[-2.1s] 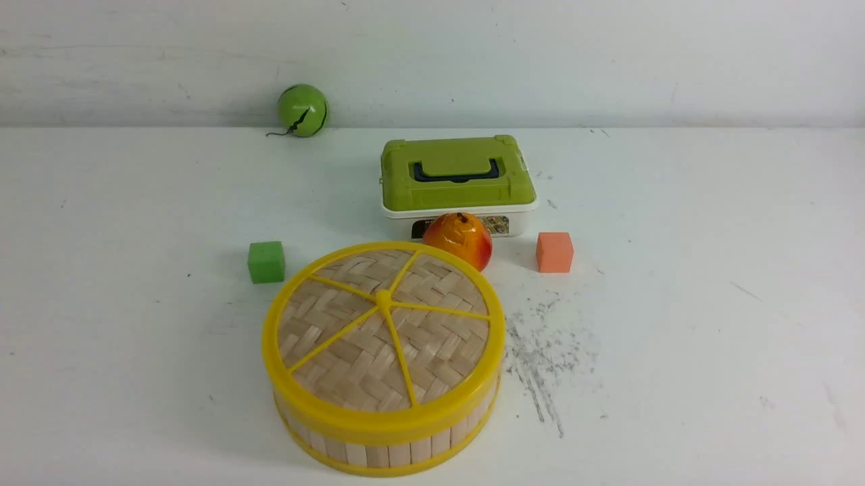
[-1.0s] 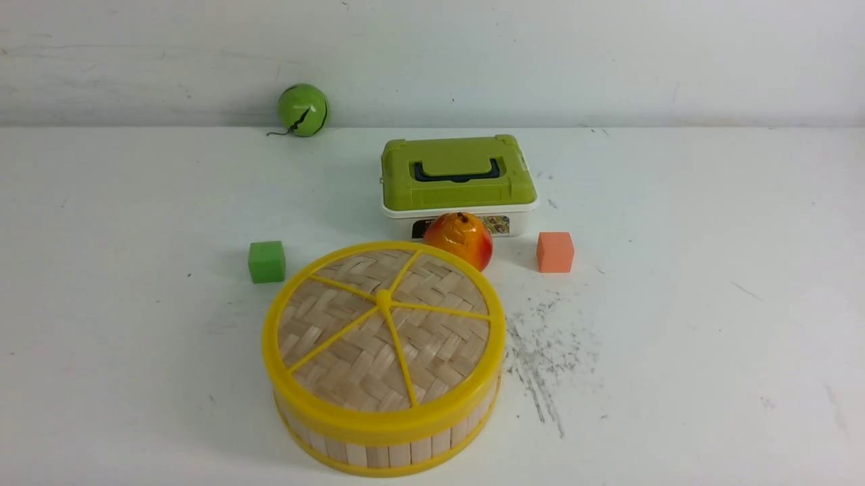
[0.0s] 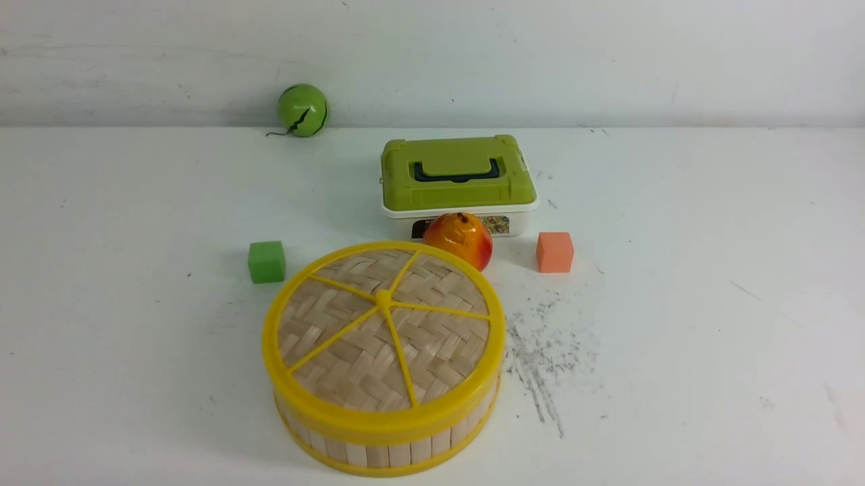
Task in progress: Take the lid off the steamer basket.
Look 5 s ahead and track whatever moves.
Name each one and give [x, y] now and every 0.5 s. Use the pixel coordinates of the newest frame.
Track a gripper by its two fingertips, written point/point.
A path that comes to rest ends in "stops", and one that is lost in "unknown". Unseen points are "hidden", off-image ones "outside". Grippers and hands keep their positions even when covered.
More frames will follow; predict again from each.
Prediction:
yellow-rimmed woven steamer lid: [385, 337] [385, 337] [385, 337] [385, 337] [385, 337] [385, 337] [385, 337] [382, 332] [419, 284] [560, 228] [686, 341]
robot's right gripper: outside outside outside [801, 244]/[802, 244] [490, 235]/[497, 230] [367, 296]/[404, 265] [360, 300]/[382, 283] [371, 310]/[382, 301] [351, 227]/[362, 219] [550, 172]/[564, 164] [697, 320]/[710, 315]

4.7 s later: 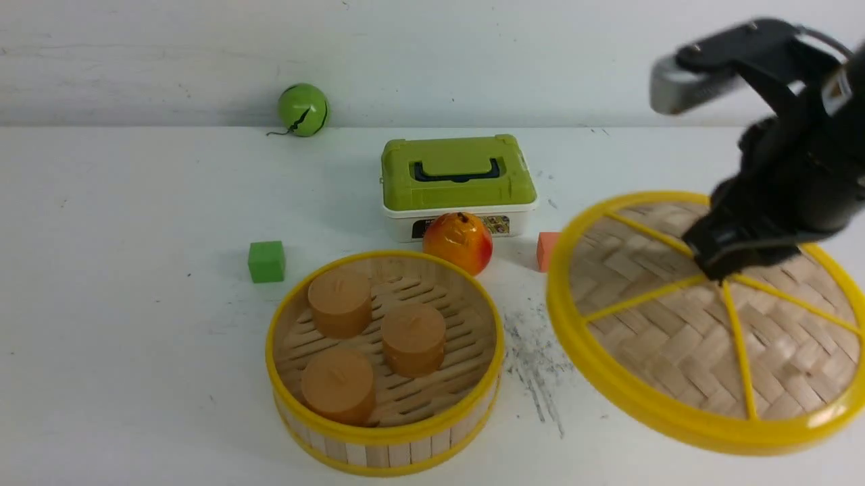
yellow-rimmed woven steamer lid: [712, 320] [669, 355] [641, 375] stops
robot's right gripper: [690, 265]/[704, 258] [662, 316]/[674, 312] [627, 341]/[645, 336] [682, 241]/[715, 234] outside outside outside outside outside stops

